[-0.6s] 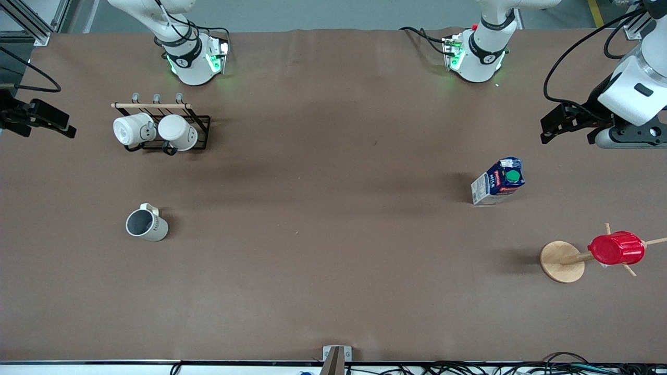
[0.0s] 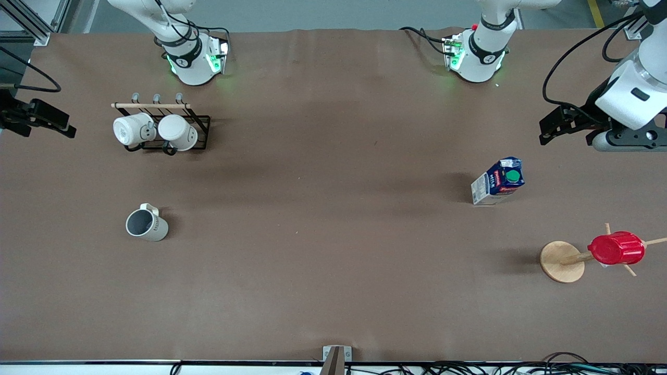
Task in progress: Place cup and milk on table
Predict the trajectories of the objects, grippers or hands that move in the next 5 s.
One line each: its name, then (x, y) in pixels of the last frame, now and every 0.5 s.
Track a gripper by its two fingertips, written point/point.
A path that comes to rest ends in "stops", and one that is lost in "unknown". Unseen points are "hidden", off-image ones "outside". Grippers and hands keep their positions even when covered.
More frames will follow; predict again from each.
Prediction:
grey mug: (147, 223) (147, 223) (147, 223) (147, 223) (147, 223) (148, 223) (163, 223) (219, 220) (273, 214) (319, 208) (318, 207)
blue and white milk carton: (497, 182) (497, 182) (497, 182) (497, 182) (497, 182) (497, 182) (497, 182) (498, 184) (499, 191) (497, 199) (475, 212)
robot's left gripper: (543, 142)/(586, 142) (534, 149)/(574, 150) (511, 171)/(546, 171) (501, 176)/(533, 176) (494, 178)/(524, 178) (496, 178)/(526, 178) (496, 179)/(526, 178) (496, 178)/(520, 178) (501, 179)/(514, 179) (511, 191)/(525, 191) (486, 206)/(501, 206)
robot's right gripper: (32, 133)/(73, 134) (32, 131)/(73, 132) (61, 187)/(96, 189) (101, 219)/(131, 218) (121, 222)/(147, 221) (136, 222)/(140, 222) (140, 222)/(141, 222) (214, 215)/(215, 216) (282, 206)/(283, 207) (310, 200)/(311, 200) (307, 201)/(309, 202)

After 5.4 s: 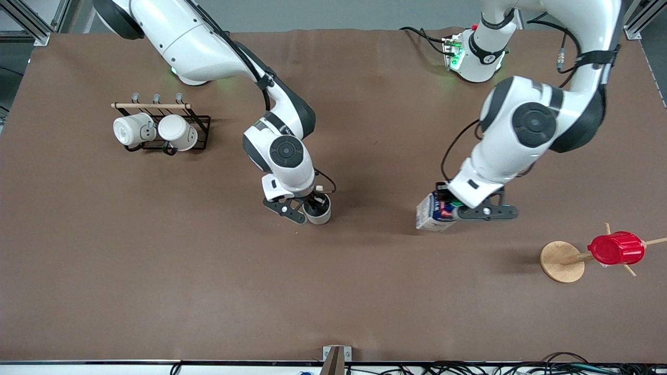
blue and white milk carton: (438, 209) (402, 204) (374, 198) (363, 195) (361, 198) (356, 202) stops
robot's left gripper: (445, 202)/(459, 203) (396, 197)/(409, 197) (372, 190)/(385, 189) (361, 186)/(374, 186) (358, 194)/(371, 193) (354, 197)/(367, 197) (342, 196)/(373, 195) (383, 186)/(421, 180) (464, 188)/(502, 178) (525, 161)/(566, 158) (547, 146)/(590, 148)
robot's right gripper: (301, 200)/(314, 206) (209, 189)/(239, 207) (67, 162)/(109, 171) (25, 137)/(66, 142) (30, 137)/(71, 141) stops

